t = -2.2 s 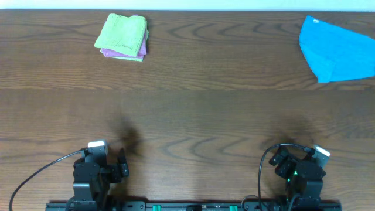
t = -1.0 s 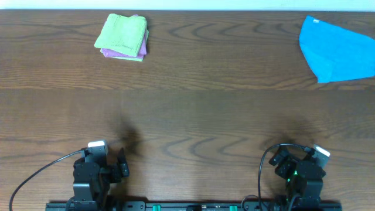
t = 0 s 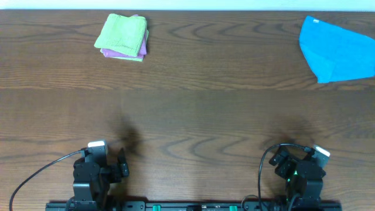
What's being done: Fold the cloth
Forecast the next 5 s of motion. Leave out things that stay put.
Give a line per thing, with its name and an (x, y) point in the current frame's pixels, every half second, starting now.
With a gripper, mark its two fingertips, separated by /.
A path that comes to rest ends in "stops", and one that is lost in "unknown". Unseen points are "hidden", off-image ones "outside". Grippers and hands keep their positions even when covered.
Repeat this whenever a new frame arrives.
robot's right gripper: (282, 144)/(308, 160) (282, 144)/(308, 160) (282, 144)/(308, 160) (282, 144)/(308, 160) (278, 136)/(304, 149) (297, 117)/(322, 136) (323, 99)/(348, 115) (332, 72)/(357, 81) (331, 61)/(353, 69) (314, 58)/(333, 68) (317, 55)/(335, 67)

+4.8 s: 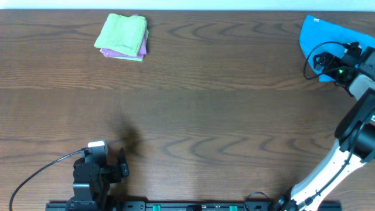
blue cloth: (336, 51) (335, 50) (335, 50) (335, 50) (335, 50) (334, 50) (297, 64) (271, 74) (267, 74) (264, 75) (262, 75)
robot's right gripper: (315, 57)/(334, 67) (314, 52)/(330, 64) (320, 58)/(332, 68) (322, 63)/(323, 64) (307, 58)/(328, 69) (320, 67)/(320, 67) (283, 51)/(283, 51) (196, 100)/(219, 90) (203, 80)/(230, 83) (252, 84)/(276, 94) (295, 80)/(317, 96)

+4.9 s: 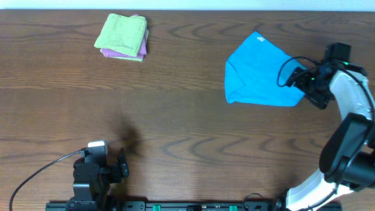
blue cloth: (262, 75) (262, 75) (262, 75) (269, 71) (290, 84) (331, 123) (311, 129) (276, 118) (255, 111) stops
robot's right gripper: (288, 83)/(310, 99) (292, 77)/(312, 88) (296, 77)/(305, 80) (301, 72)/(301, 72) (268, 60)/(268, 60) (372, 93)/(372, 93) (320, 84)/(323, 84) (228, 66)/(256, 68) (241, 100)/(273, 97) (250, 118)/(276, 117) (249, 122)/(271, 122)

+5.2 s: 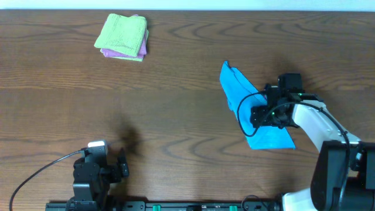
blue cloth: (255, 111) (255, 111) (253, 113) (238, 104) (231, 108) (233, 110) stops
robot's left gripper: (94, 153)/(123, 150) (94, 153)/(123, 150) (94, 153)/(123, 150) (94, 153)/(123, 150) (94, 153)/(123, 150) (94, 153)/(123, 150) (94, 153)/(123, 150) (104, 142)/(132, 142) (135, 138)/(156, 141) (164, 119)/(185, 126) (189, 116)/(210, 124)
robot's right gripper: (251, 120)/(273, 119) (258, 116)/(268, 116) (259, 119)/(260, 119) (227, 113)/(232, 112) (219, 114)/(227, 112) (223, 109)/(235, 107) (218, 115)/(229, 112) (217, 122)/(231, 119) (244, 115)/(259, 117) (253, 130)/(265, 135) (254, 145)/(267, 149)

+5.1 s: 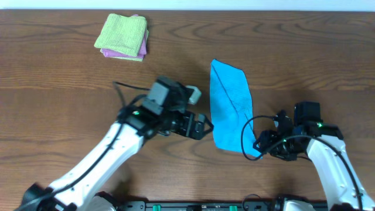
robot's left gripper: (192, 121)/(214, 129) (201, 109)/(225, 115) (213, 115)/(236, 123) (221, 112)/(244, 120) (213, 106)/(238, 112) (212, 116)/(237, 122) (217, 118)/(242, 126) (221, 119)/(223, 121) (215, 117)/(238, 129) (215, 100)/(241, 97) (226, 112)/(236, 106)
robot's right gripper: (254, 146)/(267, 150) (258, 144)/(271, 147) (260, 140)/(273, 143) (260, 140)/(274, 144) (260, 141)/(274, 145) (261, 141)/(274, 145) (261, 141)/(274, 145) (261, 141)/(274, 144) (261, 140)/(274, 144) (261, 141)/(274, 144) (264, 140)/(277, 143)

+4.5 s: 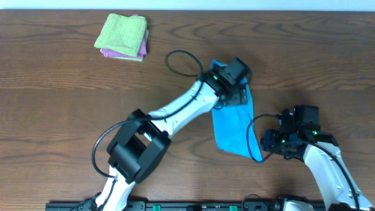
blue cloth: (234, 112) (233, 115) (231, 118) (224, 119) (219, 120) (219, 120) (219, 120) (215, 123) (208, 131) (205, 133) (205, 131)
robot's left gripper: (215, 100)/(241, 97) (226, 112)/(236, 106) (223, 110)/(223, 110) (202, 115)/(203, 115) (193, 125)/(194, 125) (200, 131)/(223, 126) (197, 133)/(220, 130) (198, 134)/(215, 131) (202, 138)/(202, 137) (188, 138)/(188, 138) (190, 135)/(191, 135)
robot's right gripper: (261, 141)/(274, 144) (264, 140)/(277, 143) (264, 140)/(278, 143) (264, 139)/(278, 143) (264, 139)/(278, 143) (264, 139)/(278, 143) (264, 139)/(278, 143) (264, 139)/(278, 143) (264, 139)/(278, 143) (250, 140)/(263, 143) (233, 146)/(241, 149)

